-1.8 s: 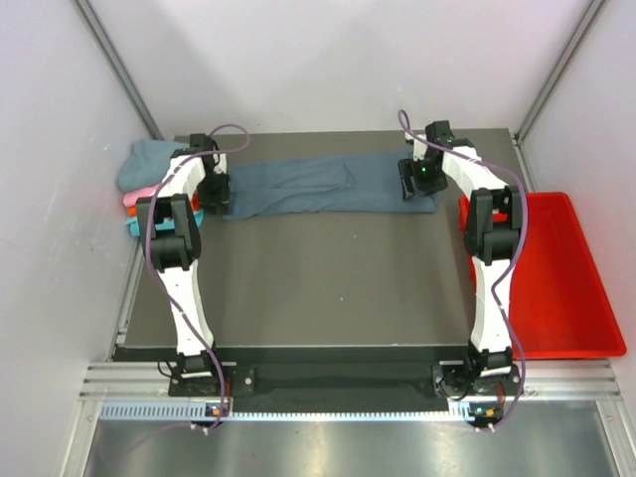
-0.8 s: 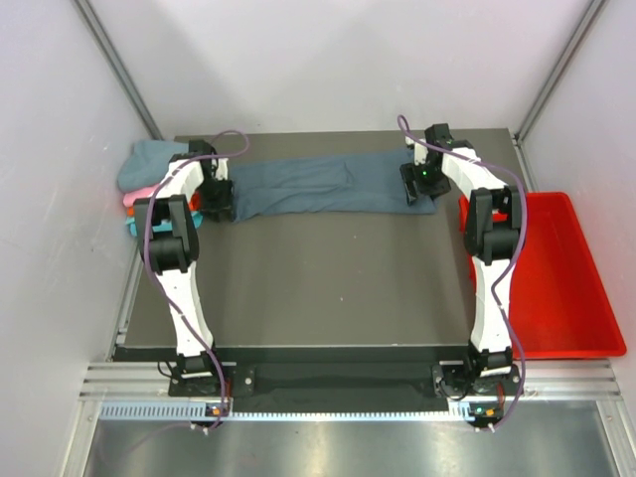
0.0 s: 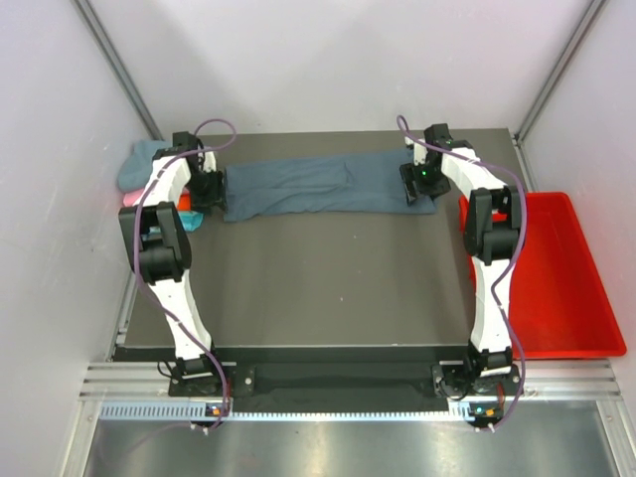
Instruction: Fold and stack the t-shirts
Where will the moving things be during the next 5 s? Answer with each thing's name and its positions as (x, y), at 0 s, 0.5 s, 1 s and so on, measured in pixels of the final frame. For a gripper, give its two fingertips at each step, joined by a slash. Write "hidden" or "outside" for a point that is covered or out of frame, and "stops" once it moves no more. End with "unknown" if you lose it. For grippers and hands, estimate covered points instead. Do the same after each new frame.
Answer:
dark blue-grey t-shirt: (333, 186) (333, 186) (332, 189) (331, 194) (333, 201) (337, 204) (336, 209) (336, 214) (336, 216) (336, 219) (336, 225)
robot's left gripper: (213, 214)/(228, 212) (223, 222)/(235, 219) (230, 229)/(230, 229) (234, 244)/(234, 244) (242, 273)/(242, 273) (262, 284)/(262, 284) (288, 298)/(288, 298) (296, 306)/(296, 306) (300, 310)/(300, 310) (305, 313)/(305, 313) (315, 325)/(315, 325)
robot's right gripper: (410, 204)/(430, 199) (409, 204)/(430, 199) (409, 202)/(429, 197) (410, 198)/(428, 193) (406, 186)/(424, 181) (399, 176)/(417, 171) (397, 172)/(415, 167) (405, 169)/(426, 166) (401, 180)/(420, 184) (397, 182)/(415, 189) (400, 177)/(401, 178)

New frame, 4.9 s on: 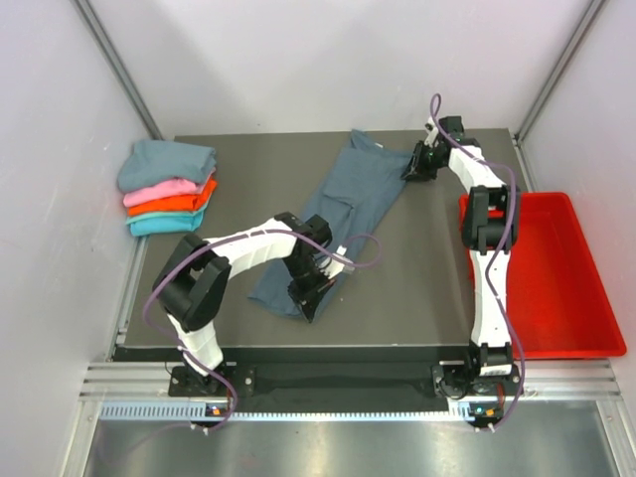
robot's left gripper: (311, 323)/(311, 323) (338, 338)/(338, 338) (356, 334)/(356, 334) (359, 327)/(363, 341) (359, 292)/(364, 313) (305, 262)/(322, 267) (288, 297)/(304, 290) (283, 298)/(298, 288) (284, 304)/(297, 294) (285, 307)/(296, 299) (289, 310)/(298, 303)
robot's right gripper: (402, 179)/(405, 180) (388, 170)/(389, 171) (380, 160)/(381, 161) (379, 151)/(390, 156) (413, 165)/(427, 175) (386, 265)/(398, 277) (369, 307)/(383, 318) (350, 304)/(363, 314) (356, 317)/(370, 326) (357, 317)/(362, 320) (367, 321)/(367, 321)

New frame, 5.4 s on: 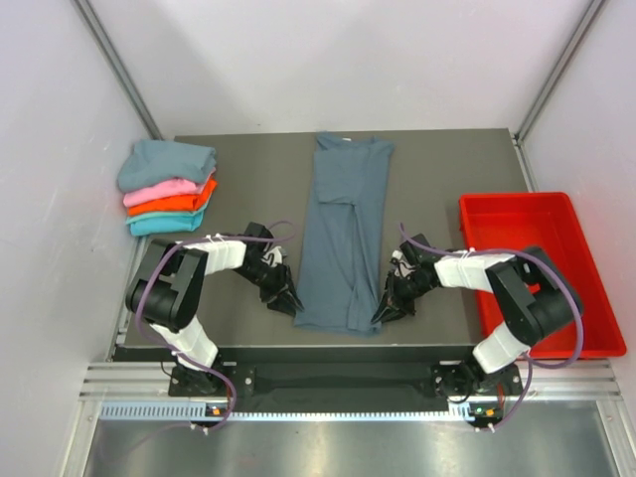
dark blue-grey t-shirt: (344, 235) (347, 235) (349, 217) (351, 200) (351, 197) (350, 193) stops
robot's left gripper: (297, 314)/(304, 309) (306, 314)/(306, 314) (313, 291)/(313, 291) (321, 227)/(321, 227) (318, 206)/(318, 206) (312, 196)/(312, 196) (306, 196)/(315, 192) (287, 215)/(299, 202) (298, 243)/(310, 228) (310, 247)/(321, 233) (313, 242)/(319, 235)
robot's right gripper: (374, 321)/(374, 321) (381, 321)/(381, 321) (383, 297)/(383, 297) (391, 229)/(391, 229) (386, 215)/(386, 215) (377, 198)/(377, 198) (370, 195)/(378, 198) (390, 203)/(404, 210) (373, 243)/(387, 253) (371, 243)/(382, 252) (375, 242)/(378, 244)

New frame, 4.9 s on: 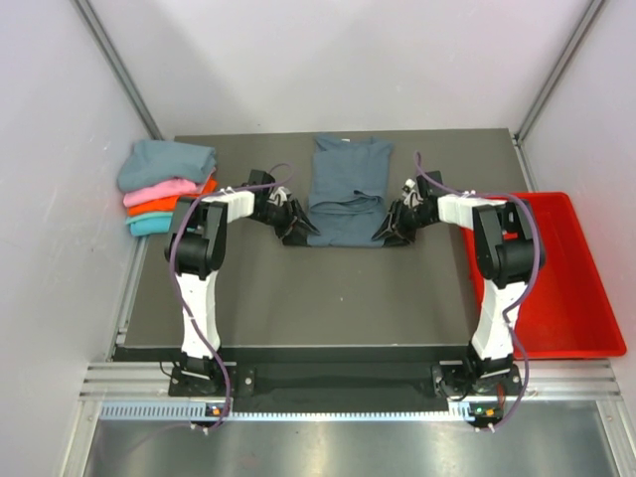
dark blue-grey t-shirt: (348, 192) (349, 193) (351, 194) (350, 210) (349, 200) (349, 197) (347, 194) (346, 190) stops
robot's left gripper: (312, 244)/(320, 234) (317, 239)/(317, 239) (323, 222)/(323, 222) (320, 240)/(320, 240) (320, 213)/(320, 213) (321, 192)/(321, 192) (317, 175)/(317, 175) (306, 169)/(316, 167) (288, 164)/(307, 158) (296, 188)/(312, 178) (311, 184)/(321, 175)
robot's right gripper: (373, 240)/(379, 244) (377, 241)/(377, 241) (385, 223)/(385, 223) (394, 239)/(395, 240) (391, 216)/(391, 216) (385, 183)/(386, 183) (378, 170)/(378, 170) (369, 160)/(379, 164) (365, 143)/(380, 148) (347, 170)/(361, 176) (350, 177)/(363, 184)

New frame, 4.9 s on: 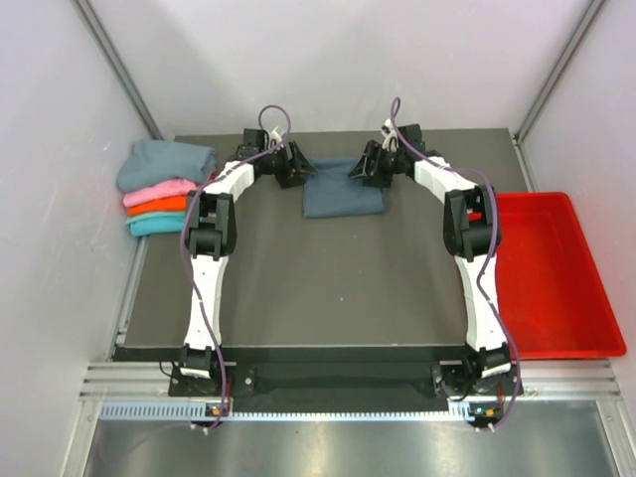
dark blue-grey t-shirt: (345, 188) (346, 188) (320, 183) (271, 175) (228, 167) (205, 137) (190, 129) (182, 143) (179, 147) (171, 140) (167, 137)
robot's left gripper: (307, 183)/(319, 174) (324, 187)/(329, 180) (325, 188)/(325, 188) (278, 169)/(278, 169) (218, 156)/(218, 155) (193, 118)/(193, 118) (168, 117)/(168, 117) (153, 123)/(154, 123) (151, 135)/(151, 135) (153, 129)/(153, 129) (145, 134)/(145, 134)
robot's right gripper: (350, 178)/(363, 184) (350, 177)/(363, 184) (350, 177)/(365, 183) (375, 154)/(394, 156) (374, 168)/(395, 170) (375, 172)/(396, 173) (366, 174)/(388, 174) (363, 176)/(385, 175) (364, 179)/(385, 178) (367, 178)/(388, 177) (377, 174)/(398, 176)

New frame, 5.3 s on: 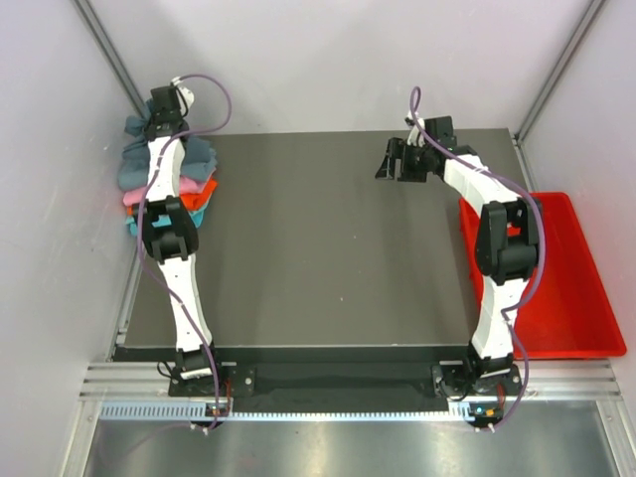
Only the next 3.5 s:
dark blue-grey t-shirt: (166, 136) (167, 140) (167, 147) (167, 147) (168, 148) (177, 155) (184, 163) (185, 164)
robot's left gripper: (147, 133)/(147, 133) (151, 134)/(152, 134) (169, 95)/(187, 102) (179, 89)/(200, 92) (171, 138)/(188, 135) (163, 176)/(178, 173) (166, 200)/(181, 196) (155, 132)/(180, 126)
robot's right gripper: (377, 177)/(397, 179) (377, 180)/(397, 182) (377, 182)/(397, 184) (377, 181)/(397, 183) (375, 183)/(396, 184) (374, 184)/(394, 184) (369, 183)/(389, 183) (381, 164)/(406, 160)

